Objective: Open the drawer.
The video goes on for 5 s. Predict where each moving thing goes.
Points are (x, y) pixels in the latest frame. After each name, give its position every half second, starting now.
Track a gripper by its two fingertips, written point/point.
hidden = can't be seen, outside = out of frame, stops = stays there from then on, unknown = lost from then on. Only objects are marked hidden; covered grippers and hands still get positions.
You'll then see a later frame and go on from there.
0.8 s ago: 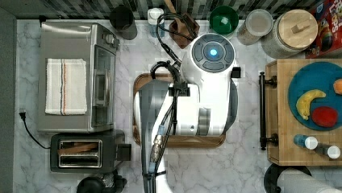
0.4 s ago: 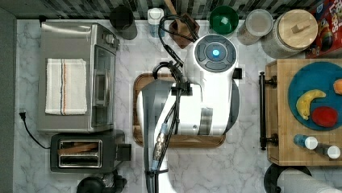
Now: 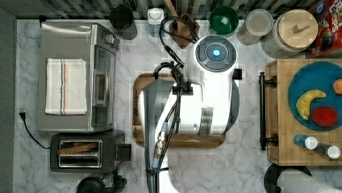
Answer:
gripper: (203, 97)/(184, 79) (214, 94)/(190, 83) (231, 101)/(206, 97) (252, 109)/(228, 104) (277, 112)/(252, 108) (279, 102)/(254, 100) (278, 99)/(253, 99) (274, 107)/(251, 105) (269, 115)/(247, 114) (269, 115)/(247, 112) (265, 113)/(244, 109)

